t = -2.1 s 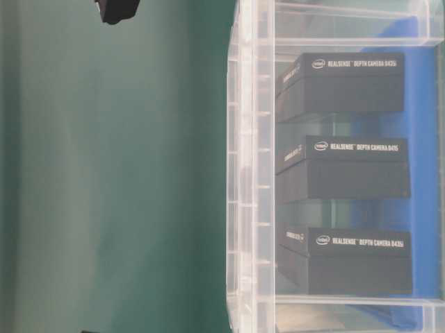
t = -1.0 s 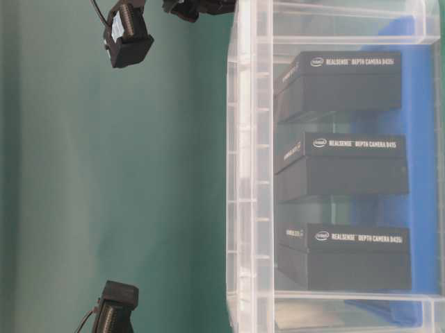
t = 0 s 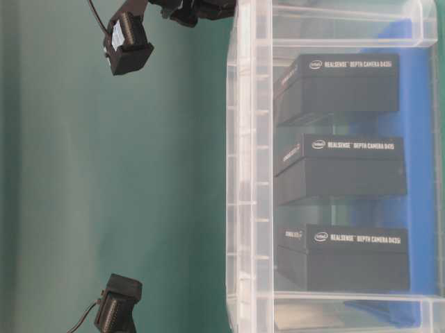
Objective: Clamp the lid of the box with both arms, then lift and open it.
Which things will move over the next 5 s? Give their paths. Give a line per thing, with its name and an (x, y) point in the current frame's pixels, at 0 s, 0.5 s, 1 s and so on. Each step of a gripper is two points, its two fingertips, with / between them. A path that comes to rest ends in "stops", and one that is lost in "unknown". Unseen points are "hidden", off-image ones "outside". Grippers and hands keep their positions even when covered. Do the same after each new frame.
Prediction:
clear plastic box lid: (241, 175) (225, 175) (205, 173) (194, 172) (185, 171) (185, 170) (185, 170) (193, 169) (206, 169) (220, 168) (270, 168)
right gripper: (288, 14)/(288, 7) (273, 14)/(273, 7) (234, 8)/(236, 2) (233, 5)/(234, 1) outside outside outside outside outside outside outside

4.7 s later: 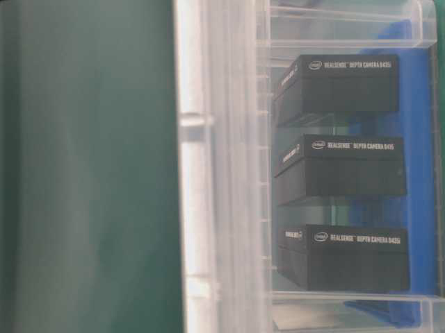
clear plastic box lid: (226, 168) (302, 169) (379, 169) (430, 170) hidden hidden hidden hidden hidden hidden hidden

